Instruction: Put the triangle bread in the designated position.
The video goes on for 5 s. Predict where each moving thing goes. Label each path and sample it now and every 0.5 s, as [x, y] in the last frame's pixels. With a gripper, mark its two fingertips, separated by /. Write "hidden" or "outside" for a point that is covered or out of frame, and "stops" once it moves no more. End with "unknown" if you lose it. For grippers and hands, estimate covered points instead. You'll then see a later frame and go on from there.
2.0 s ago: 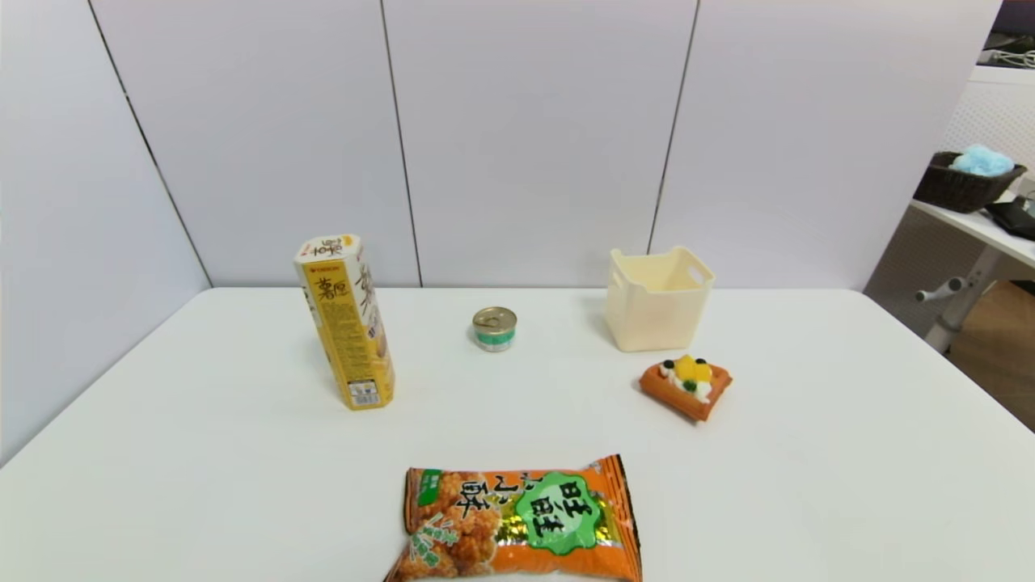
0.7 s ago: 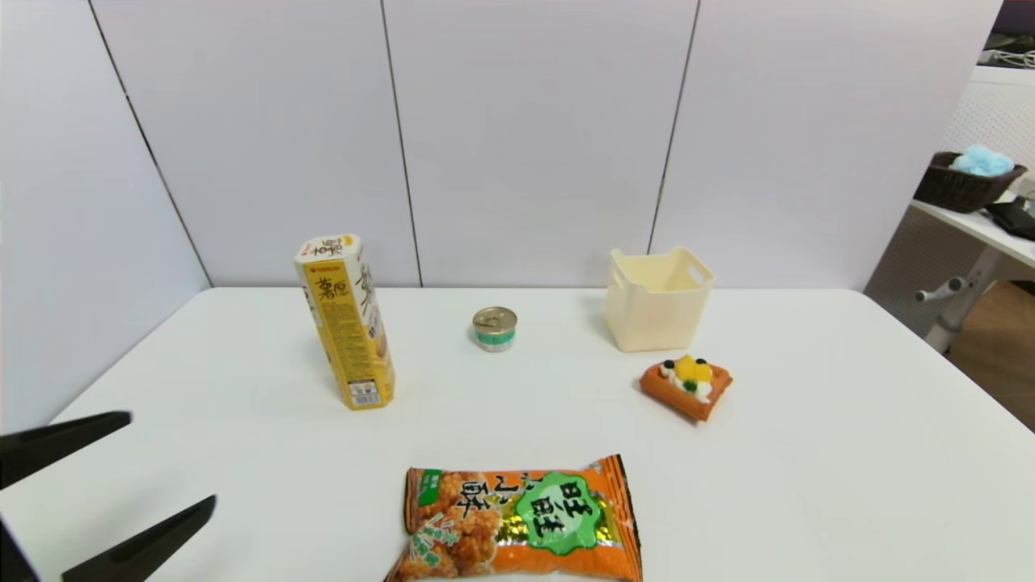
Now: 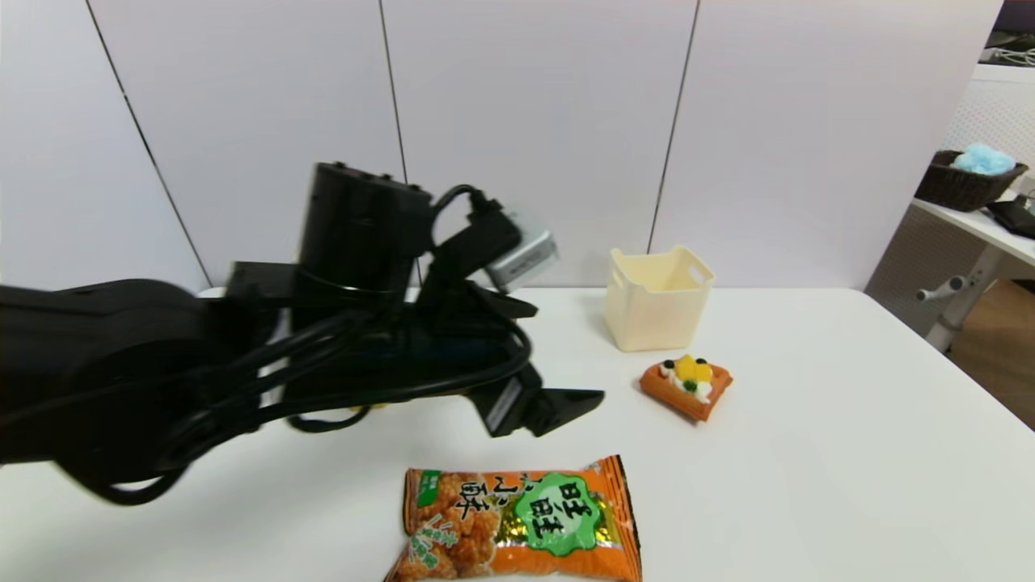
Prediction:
triangle bread with toppings: [686, 388] [686, 388] [686, 388] [686, 388] [686, 388] [686, 388] [703, 342] [692, 239] [501, 108] [261, 69] [283, 154]
robot's left gripper: [543, 316]/[608, 403] [678, 312]/[758, 381] [681, 340]/[754, 401] [673, 354]/[742, 412] [671, 365]/[723, 409] [673, 375]/[712, 408] [686, 338]/[728, 370] [684, 235]/[737, 264] [478, 92]/[531, 114] [181, 44]/[246, 62] [202, 155]/[252, 167]

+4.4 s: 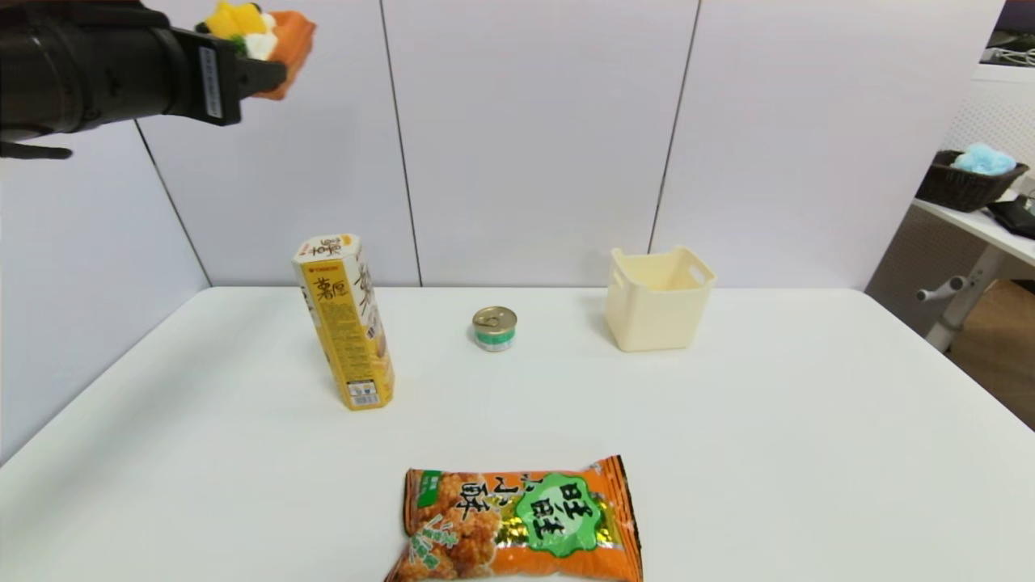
triangle bread with toppings: [257, 52] [279, 137] [300, 221] [322, 301] [356, 309] [365, 314] stops
robot's left gripper: [226, 46]/[288, 65] [178, 126]/[234, 139] [282, 244]/[315, 254] [322, 300]/[338, 319] [351, 303]/[363, 325] [369, 299]/[384, 328] [358, 300]/[376, 334] [304, 287]/[330, 323] [222, 258]/[276, 292] [71, 343]/[173, 390] outside/[65, 552]

